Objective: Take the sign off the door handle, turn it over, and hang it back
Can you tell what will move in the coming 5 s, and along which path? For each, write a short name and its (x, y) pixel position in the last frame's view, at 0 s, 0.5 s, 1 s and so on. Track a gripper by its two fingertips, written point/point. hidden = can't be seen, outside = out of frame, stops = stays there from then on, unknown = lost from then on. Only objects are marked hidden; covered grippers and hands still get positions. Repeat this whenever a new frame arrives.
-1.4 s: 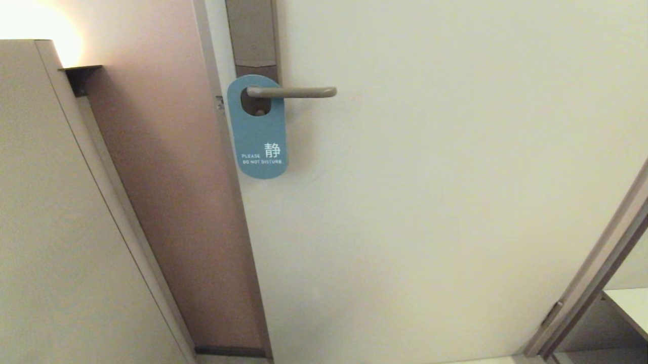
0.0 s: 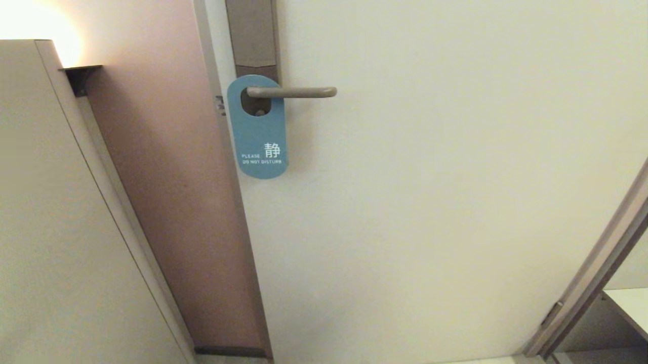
robot's left gripper: outside (5, 228)/(7, 228) (135, 138)/(135, 138) (180, 160)/(181, 159) (203, 169)/(203, 168) (217, 168)/(219, 168) (221, 160)/(228, 161) (234, 159)/(234, 163) (236, 149)/(233, 157) (226, 146)/(224, 153) (222, 148)/(221, 154)

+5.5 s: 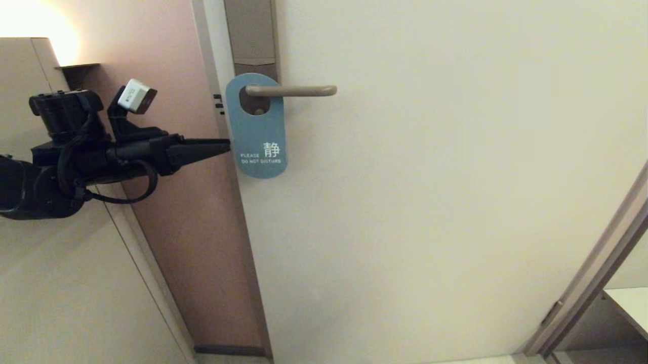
robot's left gripper: (228, 149)/(229, 154) (243, 155)/(243, 161) (248, 156)/(248, 163) (257, 146)/(257, 154) (260, 143)/(260, 152) (261, 143)/(261, 152) (262, 143)/(262, 151) (261, 150)/(261, 150) (259, 145)/(259, 146) (261, 144)/(261, 144) (258, 152)/(258, 152)

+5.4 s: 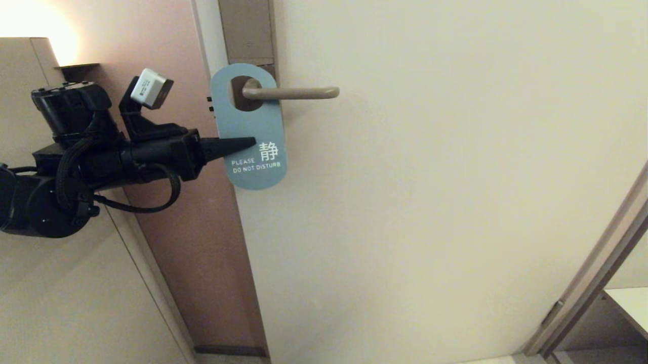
blue do-not-disturb sign: (249, 127) (248, 126) (248, 125) (248, 126) (254, 130) (259, 128) (262, 129) (263, 127) (268, 126) (272, 122) (274, 118)
robot's left gripper: (254, 149)/(254, 149) (253, 148)/(253, 149) (252, 147)/(252, 147) (254, 150)/(254, 150) (257, 153)/(258, 154) (264, 149)/(264, 149) (267, 152)/(267, 153) (266, 149)/(266, 150) (272, 150)/(273, 151) (276, 146)/(277, 147) (275, 141)/(276, 141)

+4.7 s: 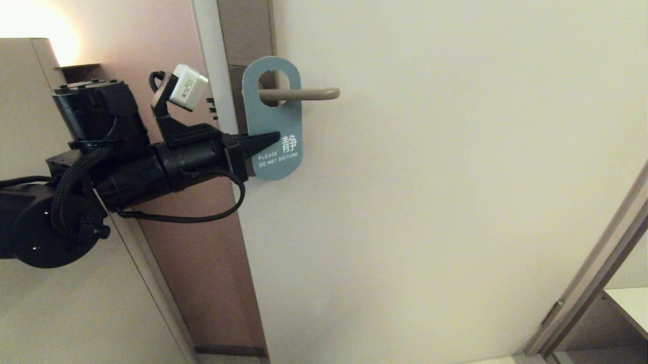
blue do-not-disturb sign: (273, 119) (275, 118) (285, 124) (291, 117) (295, 116) (304, 123) (311, 125) (315, 119) (324, 124) (333, 128) (338, 129)
robot's left gripper: (276, 144)/(277, 144) (277, 142)/(278, 142) (284, 147)/(286, 147) (291, 140)/(292, 141) (295, 138)/(296, 139) (306, 147)/(307, 147) (311, 148)/(313, 148) (316, 141)/(318, 141) (325, 147)/(326, 148) (332, 152)/(334, 153) (335, 152)/(336, 152)

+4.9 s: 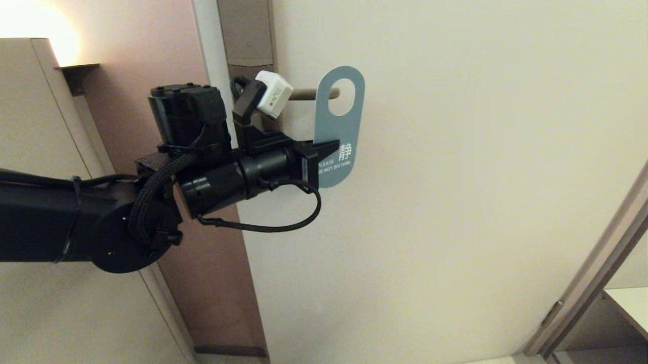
blue do-not-disturb sign: (338, 127) (337, 143) (348, 149) (372, 139) (396, 139) (419, 147) (442, 155) (448, 161) (445, 166) (436, 164) (434, 164)
robot's left gripper: (334, 151)/(336, 151) (336, 170)/(338, 170) (341, 187)/(342, 188) (364, 173)/(365, 174) (397, 160)/(399, 161) (419, 168)/(421, 169) (431, 186)/(432, 186) (436, 193)/(438, 194) (433, 196)/(434, 197) (425, 193)/(426, 194) (427, 190)/(428, 191)

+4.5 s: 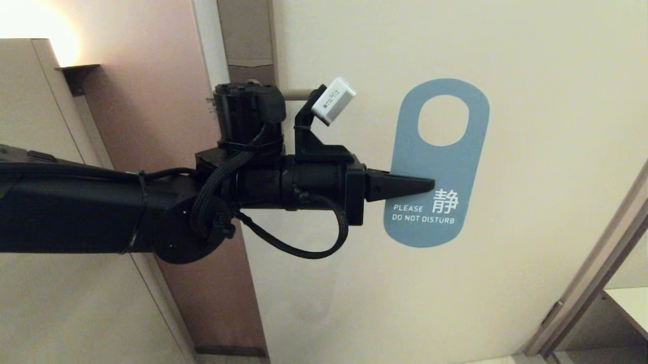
blue do-not-disturb sign: (436, 164) (434, 164) (432, 164) (430, 164) (421, 161) (413, 159) (424, 155) (436, 150) (441, 150) (443, 153) (447, 159)
robot's left gripper: (425, 193)/(426, 194) (427, 191)/(428, 191) (427, 192)/(428, 193) (420, 191)/(421, 192) (409, 186)/(410, 187) (404, 185)/(405, 185) (406, 183)/(407, 183) (424, 183)/(425, 184) (433, 176)/(434, 177) (433, 180)/(434, 181) (447, 183)/(448, 184)
robot's right gripper: outside outside outside outside (638, 291)/(639, 291) (605, 261)/(606, 261) (568, 222)/(569, 222) (534, 205)/(535, 204) (504, 207)/(506, 205) (496, 218)/(512, 195) (489, 229)/(511, 190)

